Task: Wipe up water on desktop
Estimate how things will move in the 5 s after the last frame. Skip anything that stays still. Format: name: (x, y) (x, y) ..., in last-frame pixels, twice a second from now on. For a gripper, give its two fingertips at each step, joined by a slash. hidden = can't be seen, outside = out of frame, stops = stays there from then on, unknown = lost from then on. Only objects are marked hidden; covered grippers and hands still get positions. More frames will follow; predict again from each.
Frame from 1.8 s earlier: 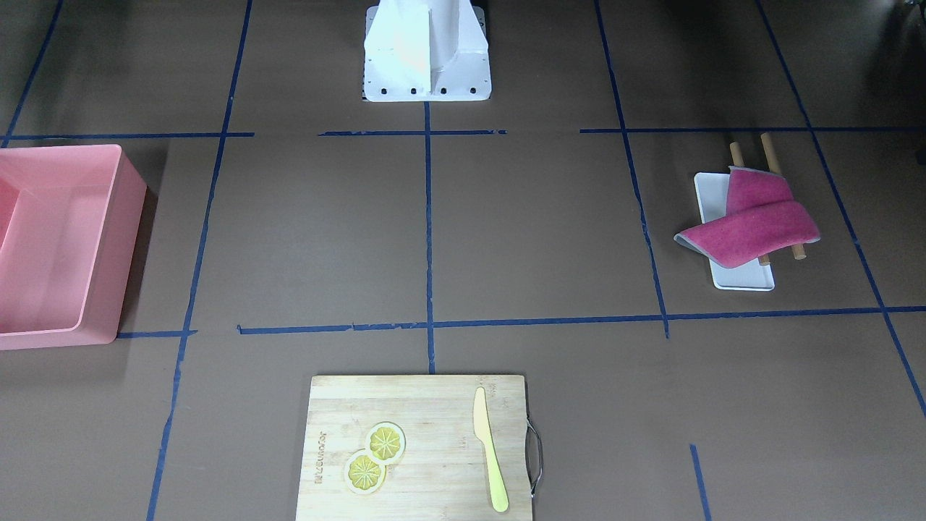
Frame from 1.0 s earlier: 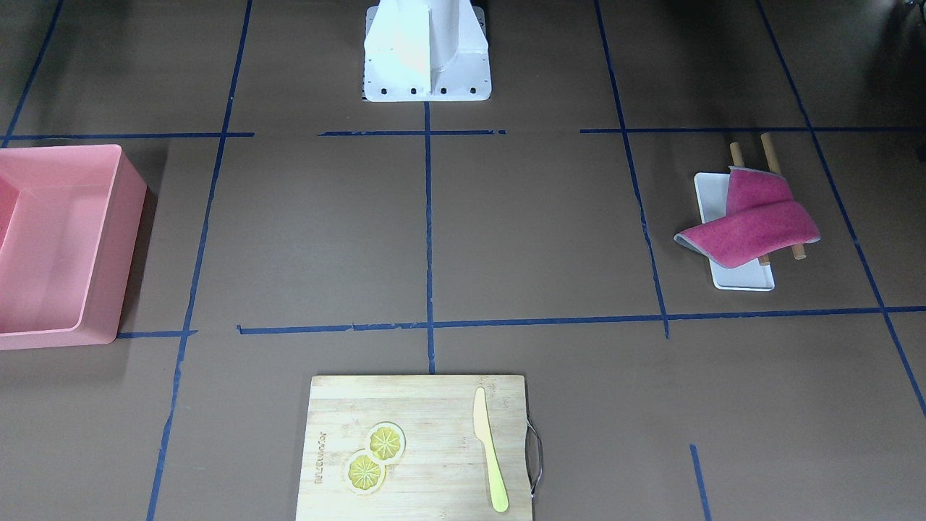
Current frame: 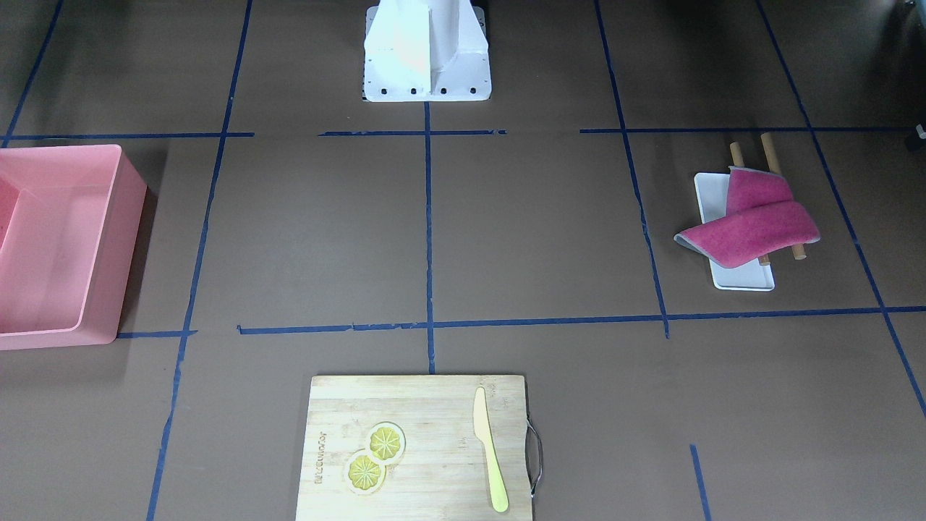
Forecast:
robot's left gripper: outside outside/(873, 174) (879, 207)/(819, 208) (864, 215)/(815, 215) (840, 217)/(829, 217) (830, 216)/(830, 216) (860, 224)/(836, 226) (876, 223)/(818, 226) (867, 225)/(819, 228) (846, 228)/(834, 229) (837, 226)/(835, 226)

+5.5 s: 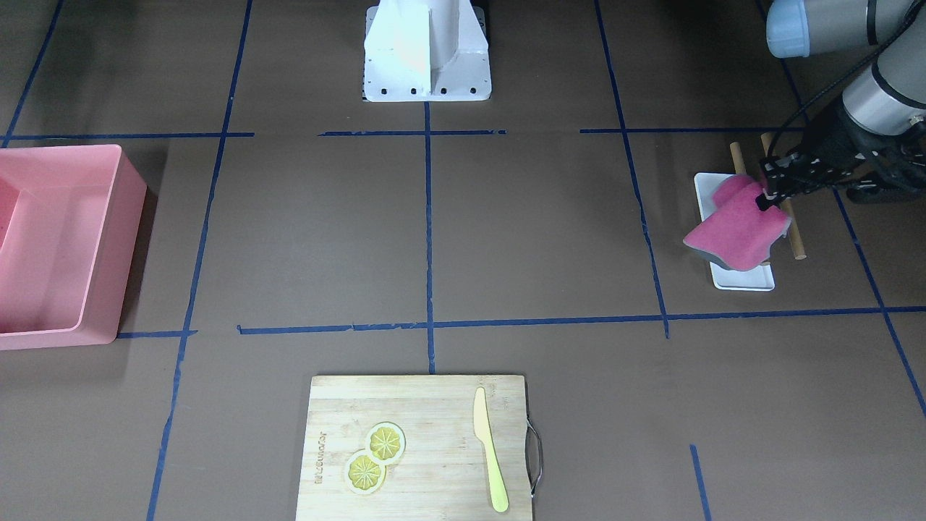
pink cloth: (738, 227) (628, 223) (519, 219) (424, 215) (401, 211) (394, 201) (405, 185) (413, 171) stops
robot's left gripper: (795, 209)/(793, 209) (636, 189)/(634, 189) (497, 178)/(495, 179) (419, 194)/(418, 194) (389, 192)/(388, 192) (380, 177)/(379, 178) (385, 169)/(383, 170) (414, 150)/(412, 151) (409, 141)/(407, 142) stops
robot's right gripper: outside (21, 167)/outside (129, 170)/(80, 197) (270, 147)/(222, 181) (377, 133)/(331, 169) (412, 140)/(362, 171) (413, 146)/(361, 173) (413, 146)/(360, 172) (417, 144)/(365, 170) (414, 149)/(380, 166) (397, 161)/(394, 162)

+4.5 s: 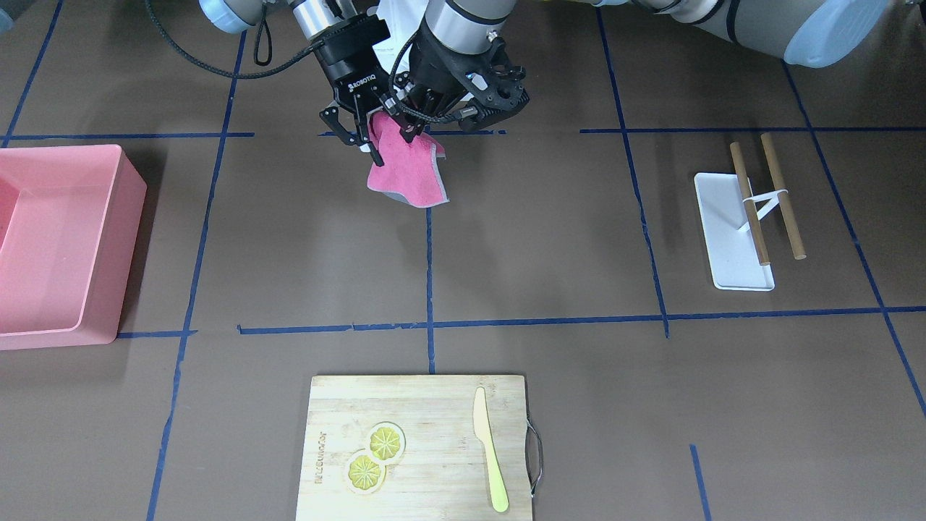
pink cloth: (407, 164) (407, 168) (398, 173) (338, 195) (278, 216) (295, 218) (332, 221) (369, 225) (335, 228) (282, 231) (286, 230)
robot's left gripper: (406, 139)/(404, 140) (409, 140)/(404, 142) (435, 128)/(389, 142) (506, 143)/(452, 159) (606, 162)/(550, 177) (662, 176)/(608, 192) (695, 176)/(639, 192) (771, 173)/(711, 186) (804, 170)/(742, 182) (847, 167)/(782, 179) (921, 166)/(848, 175)
robot's right gripper: (413, 150)/(381, 166) (396, 162)/(394, 163) (389, 165)/(386, 166) (350, 190)/(348, 191) (274, 198)/(271, 198) (264, 178)/(262, 178) (327, 179)/(325, 180) (408, 196)/(406, 196) (343, 210)/(341, 211) (298, 199)/(296, 199) (383, 183)/(381, 183)

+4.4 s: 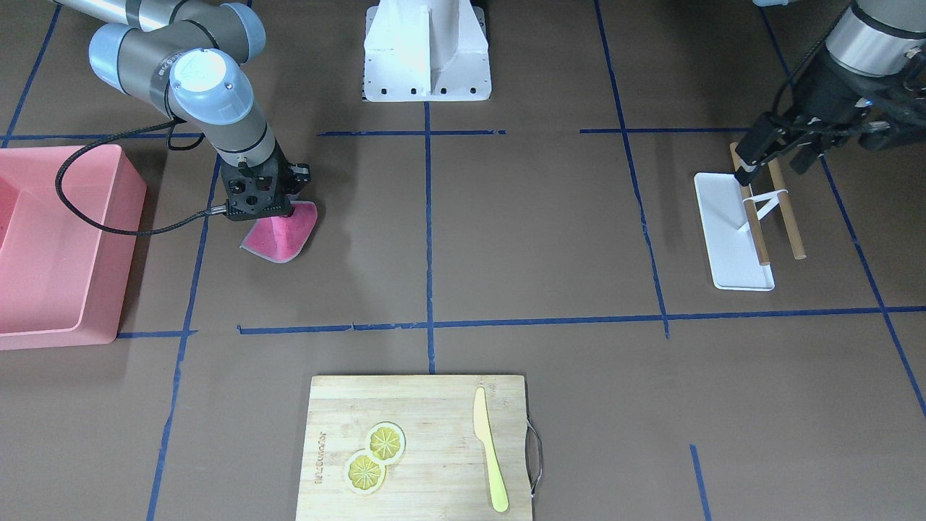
pink cloth: (281, 232) (285, 230) (290, 229) (295, 227) (335, 223) (380, 218) (368, 217) (311, 209) (240, 191) (132, 192) (25, 194)
robot's left gripper: (827, 167)/(764, 179) (909, 165)/(837, 174) outside/(891, 170) outside outside stops
robot's right gripper: (297, 203)/(295, 204) (360, 186)/(357, 186) (410, 184)/(408, 184) (323, 200)/(320, 200) (295, 203)/(293, 204) (388, 193)/(386, 193) (404, 191)/(402, 191) (325, 192)/(323, 192) (246, 164)/(243, 164) (90, 159)/(87, 159) (11, 177)/(7, 177)

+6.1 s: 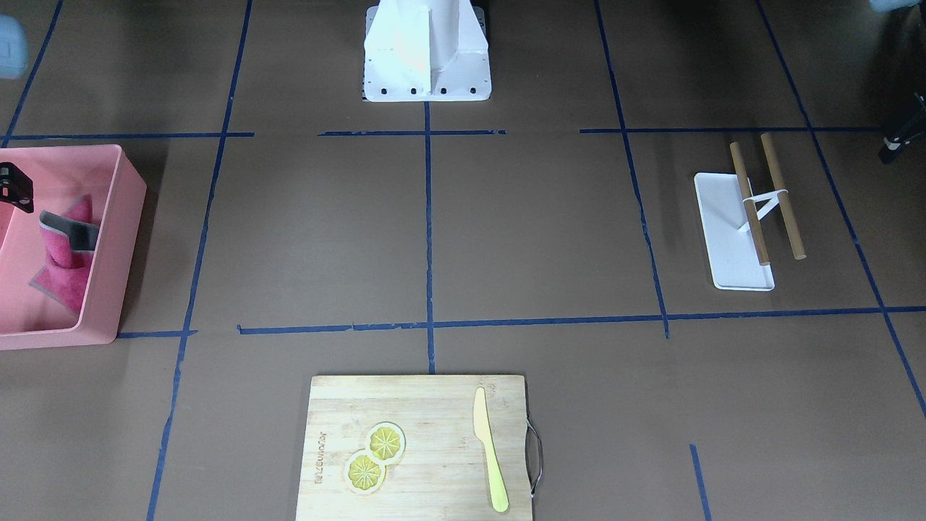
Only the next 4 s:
robot's right gripper: (54, 205)/(9, 211) outside outside outside outside outside stops

